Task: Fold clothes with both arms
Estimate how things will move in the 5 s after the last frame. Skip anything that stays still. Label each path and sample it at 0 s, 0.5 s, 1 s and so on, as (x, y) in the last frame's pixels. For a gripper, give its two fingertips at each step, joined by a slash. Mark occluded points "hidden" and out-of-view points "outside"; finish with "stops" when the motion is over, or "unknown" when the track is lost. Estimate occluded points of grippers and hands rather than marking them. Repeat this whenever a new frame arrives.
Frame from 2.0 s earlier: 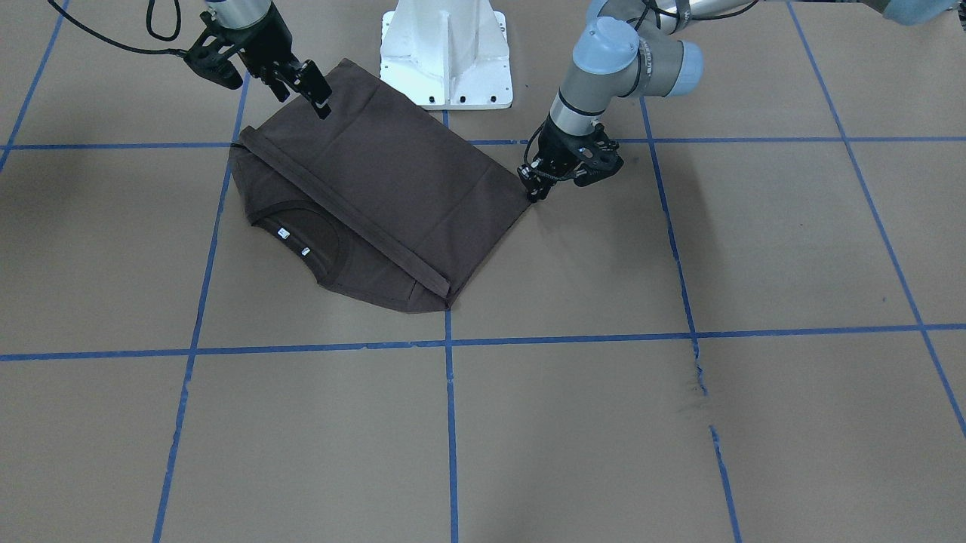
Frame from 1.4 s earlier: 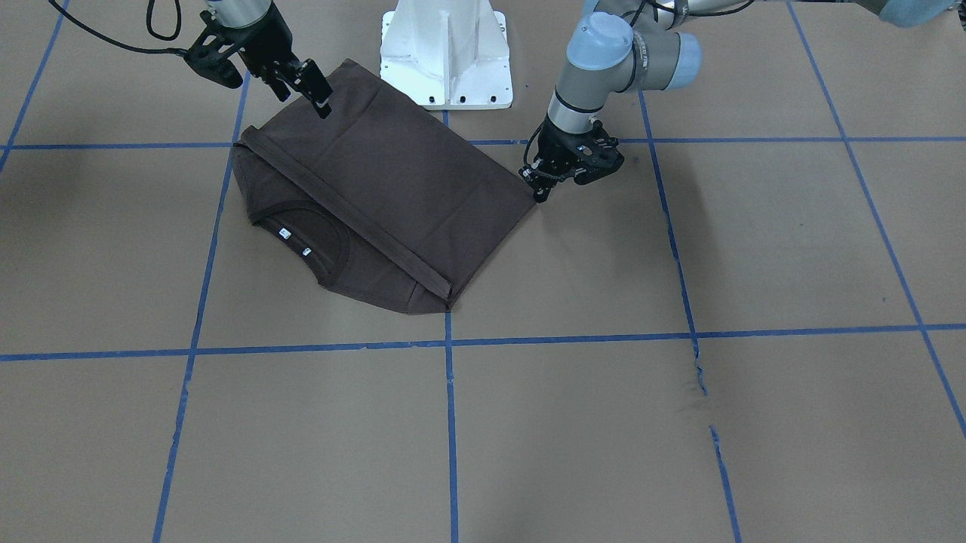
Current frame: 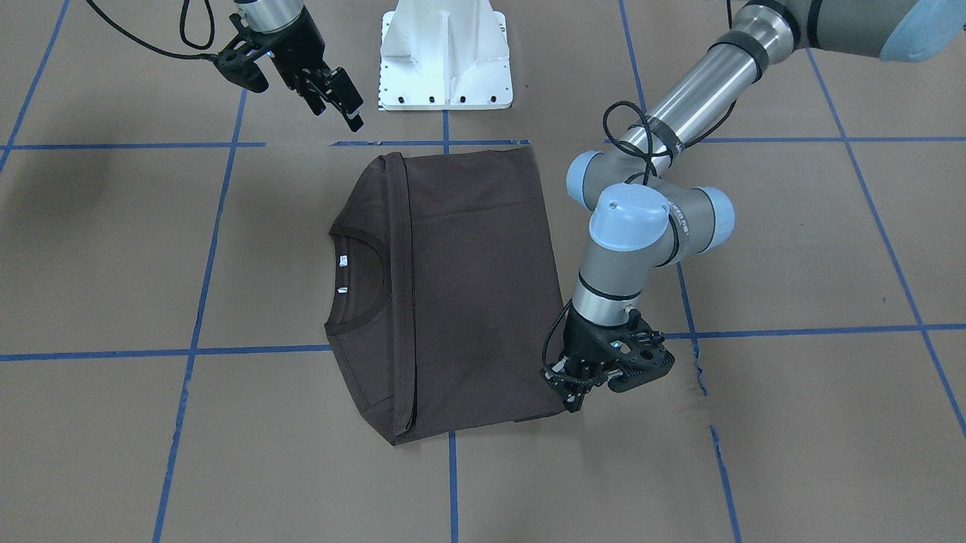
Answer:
robot's left gripper: (572, 408)/(571, 408) (574, 417)/(552, 425) (573, 396)/(549, 404) (559, 372)/(536, 379) (564, 349)/(541, 354) (565, 345)/(542, 350) (564, 344)/(542, 349) (564, 344)/(541, 348) (564, 338)/(541, 342) (577, 322)/(555, 326) (578, 320)/(556, 324)
robot's right gripper: (358, 131)/(324, 116) (375, 145)/(342, 129) (406, 159)/(368, 150) (426, 189)/(390, 179) (430, 183)/(385, 177) (419, 172)/(374, 170) (407, 172)/(364, 170) (361, 164)/(317, 163) (372, 163)/(327, 163) (408, 171)/(364, 172) (412, 174)/(369, 175)

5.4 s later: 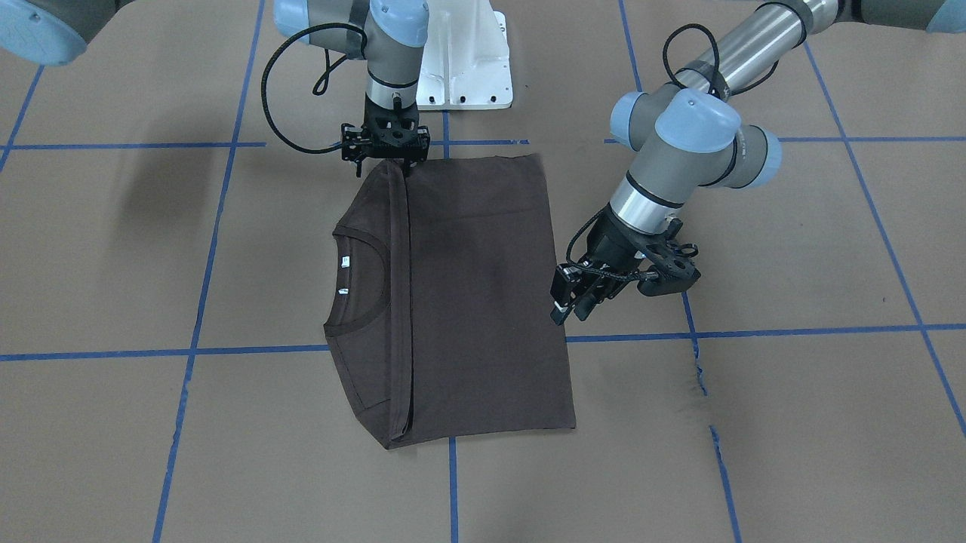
robot's left gripper: (578, 319)/(556, 322) (577, 318)/(556, 321) (577, 316)/(555, 319) (586, 306)/(564, 308) (595, 307)/(573, 310) stops
robot's right gripper: (403, 176)/(360, 176) (359, 169)/(315, 170) (352, 170)/(307, 173) (382, 185)/(336, 184) (407, 187)/(375, 176) (402, 187)/(376, 175) (398, 187)/(372, 174) (397, 186)/(372, 173) (396, 185)/(373, 173) (391, 183)/(376, 174) (384, 176)/(383, 175)

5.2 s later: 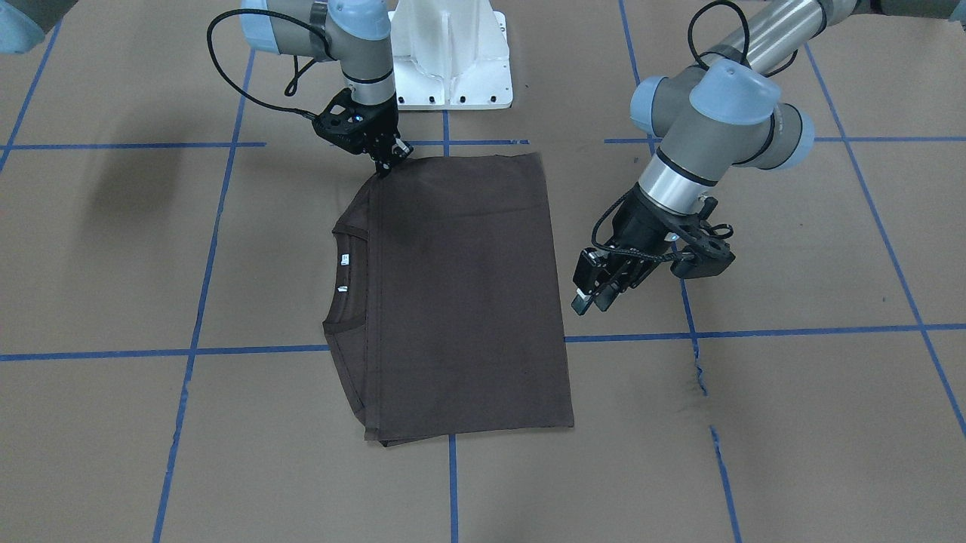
dark brown T-shirt: (451, 299) (450, 297) (449, 295) (448, 294) (448, 294) (448, 294) (448, 293) (447, 288) (448, 279) (449, 270) (450, 270)
robot's left gripper: (598, 309)/(577, 312) (599, 305)/(578, 308) (603, 276)/(584, 280) (570, 206)/(553, 211) (545, 169)/(528, 176) (542, 163)/(526, 169) (537, 160)/(525, 165) (521, 153)/(520, 153) (505, 97)/(504, 98) (512, 95)/(512, 95) (524, 156)/(524, 156)
robot's right gripper: (385, 176)/(383, 175) (387, 169)/(386, 169) (384, 163)/(383, 162) (383, 161)/(382, 160) (382, 161)/(381, 161) (382, 161)/(381, 160) (382, 160)/(380, 159) (380, 159)/(378, 158) (363, 132)/(362, 131) (366, 144)/(365, 143) (376, 212)/(374, 211)

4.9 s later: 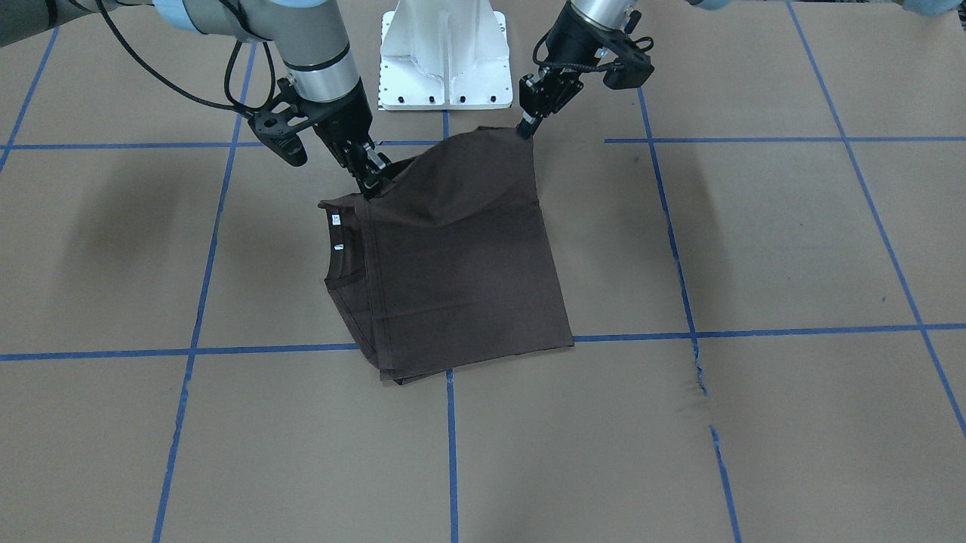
dark brown T-shirt: (450, 262) (453, 292) stops
robot's left gripper: (523, 138)/(522, 138) (544, 233)/(543, 233) (616, 363)/(600, 370) (654, 364)/(627, 373) (780, 326)/(748, 323) (961, 305)/(916, 294) outside outside outside/(964, 201) outside/(964, 194) outside
robot's right gripper: (372, 195)/(371, 194) (391, 277)/(390, 275) (387, 387)/(363, 370) (342, 407)/(293, 377) (128, 394)/(66, 388) outside outside outside outside outside outside

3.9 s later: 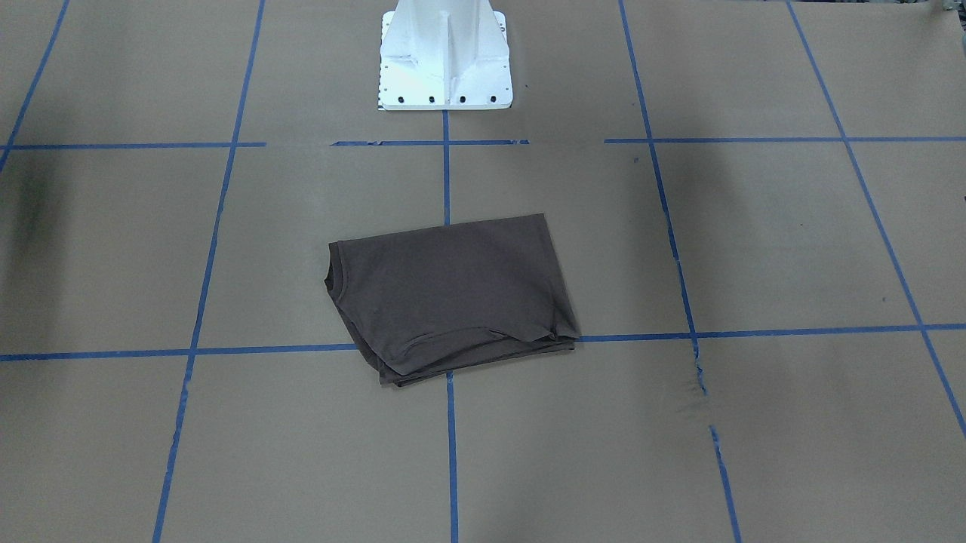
robot's left gripper: outside outside/(963, 197) outside outside outside outside outside outside outside outside/(958, 156) outside/(944, 144)

